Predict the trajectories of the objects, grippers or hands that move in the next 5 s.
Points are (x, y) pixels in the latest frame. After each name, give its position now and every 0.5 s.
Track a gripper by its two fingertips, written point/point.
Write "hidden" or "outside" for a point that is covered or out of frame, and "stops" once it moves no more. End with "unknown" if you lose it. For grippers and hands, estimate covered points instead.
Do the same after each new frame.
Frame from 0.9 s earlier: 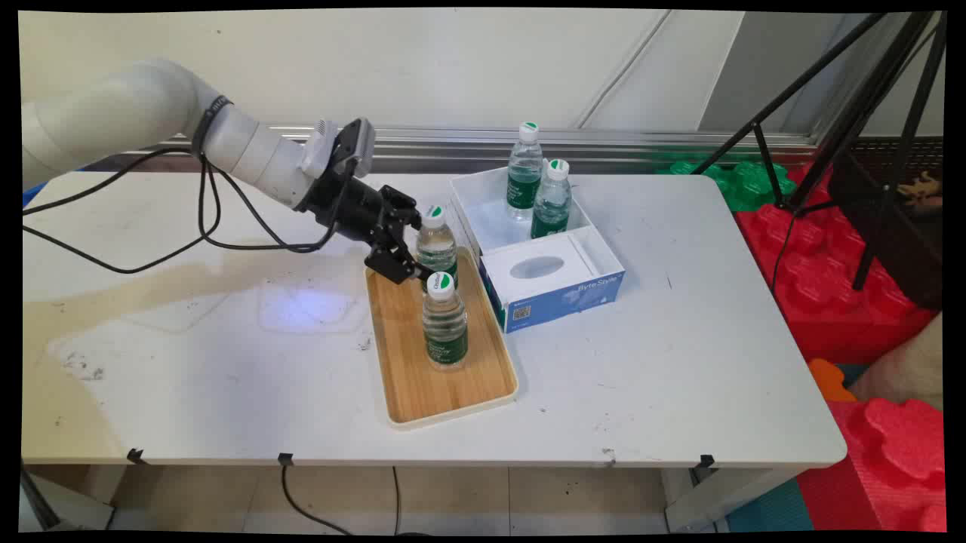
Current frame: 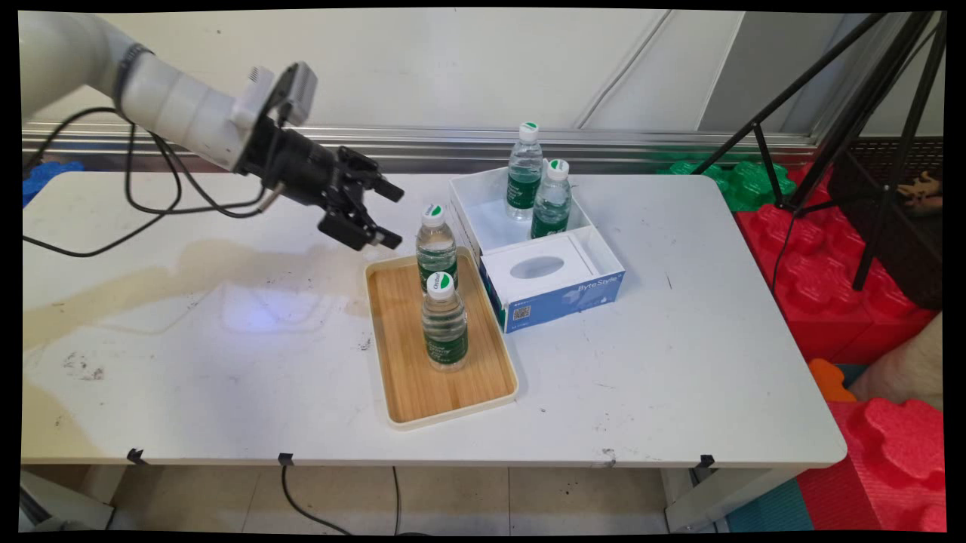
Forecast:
black two-finger gripper: (397, 243)/(400, 196) (386, 202)/(387, 157) (382, 165)/(381, 122) (421, 149)/(417, 107) (471, 158)/(465, 118) (503, 181)/(495, 140) (531, 204)/(524, 163) (546, 213)/(539, 175) (551, 221)/(545, 183) (562, 222)/(556, 186) (566, 217)/(560, 189)

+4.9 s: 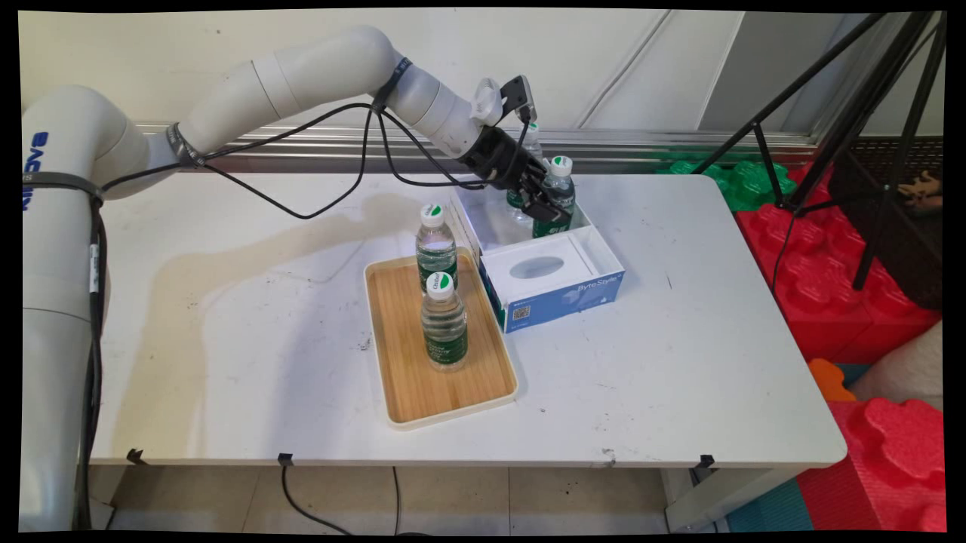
water bottle with green label: (554, 205) (555, 194) (552, 175) (534, 145) (509, 124) (471, 106) (418, 113) (386, 148) (370, 193) (362, 238) (376, 277)
black two-finger gripper: (566, 219)/(560, 190) (569, 205)/(562, 177) (566, 184)/(560, 155) (548, 159)/(542, 128) (522, 139)/(517, 108) (484, 122)/(479, 90) (428, 129)/(426, 96) (394, 164)/(393, 129) (376, 210)/(377, 173) (368, 254)/(371, 216) (382, 293)/(385, 256)

